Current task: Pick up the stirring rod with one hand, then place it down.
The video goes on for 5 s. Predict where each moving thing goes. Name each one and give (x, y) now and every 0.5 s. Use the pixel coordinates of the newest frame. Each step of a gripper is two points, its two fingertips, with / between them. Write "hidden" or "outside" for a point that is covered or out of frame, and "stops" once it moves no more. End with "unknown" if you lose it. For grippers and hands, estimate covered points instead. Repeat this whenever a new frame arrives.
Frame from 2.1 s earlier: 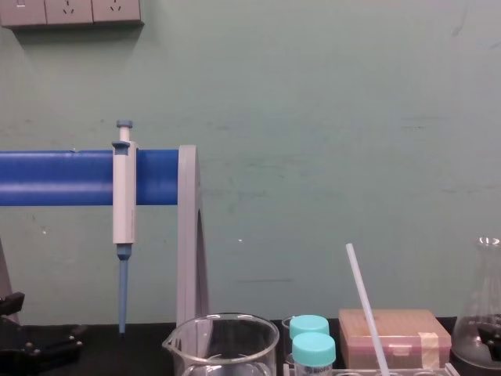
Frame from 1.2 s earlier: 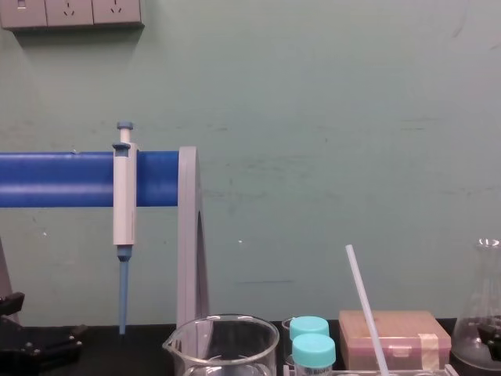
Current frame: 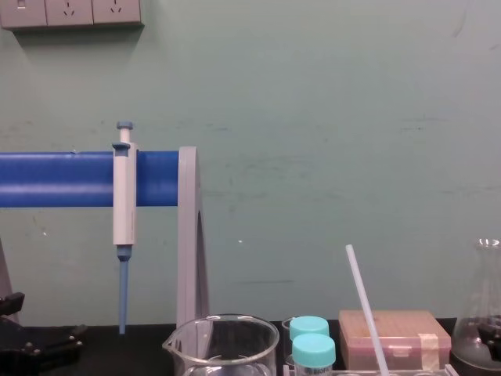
white translucent stirring rod: (377, 344) (377, 344) (377, 344) (377, 344) (377, 344) (377, 344) (377, 344) (377, 344) (377, 344) (377, 342) (381, 315)
right black gripper: (481, 331)/(499, 321) (483, 333)/(499, 322) (435, 303)/(467, 296) (375, 265)/(423, 263) (321, 279)/(376, 277) (323, 290)/(374, 286) (324, 295)/(373, 292) (328, 295)/(369, 291) (339, 295)/(359, 293) (346, 293)/(355, 291) (350, 264)/(359, 261)

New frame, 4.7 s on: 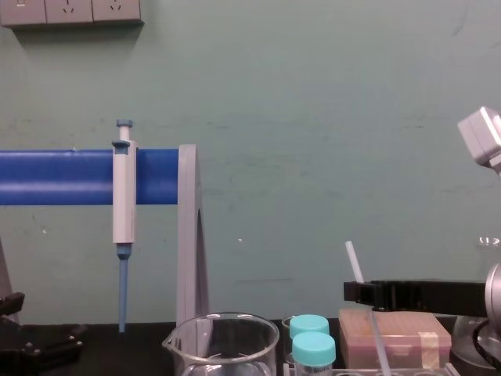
white translucent stirring rod: (378, 342) (384, 298) (396, 239) (424, 191) (430, 184) (428, 187) (427, 190) (426, 198) (426, 204) (426, 208) (428, 211)
right black gripper: (347, 291)/(355, 290) (352, 245)/(361, 242) (366, 183)/(374, 179) (397, 135)/(406, 132) (404, 128)/(413, 126) (403, 130)/(412, 128) (401, 133)/(410, 131) (399, 142)/(408, 139) (398, 148)/(408, 145) (398, 152)/(407, 149) (400, 155)/(410, 152)

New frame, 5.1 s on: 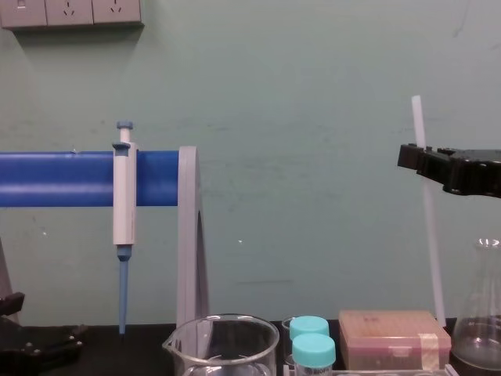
white translucent stirring rod: (428, 211) (406, 233) (385, 259) (372, 291) (370, 313) (370, 321) (369, 329) (363, 338) (359, 344) stops
right black gripper: (401, 156)/(410, 153) (383, 176)/(392, 173) (362, 202)/(371, 199) (347, 237)/(355, 233) (344, 259)/(355, 255) (343, 268)/(360, 263) (342, 277)/(366, 271) (334, 279)/(368, 267) (355, 254)/(400, 242) (437, 274)/(484, 266) (462, 305)/(499, 298)

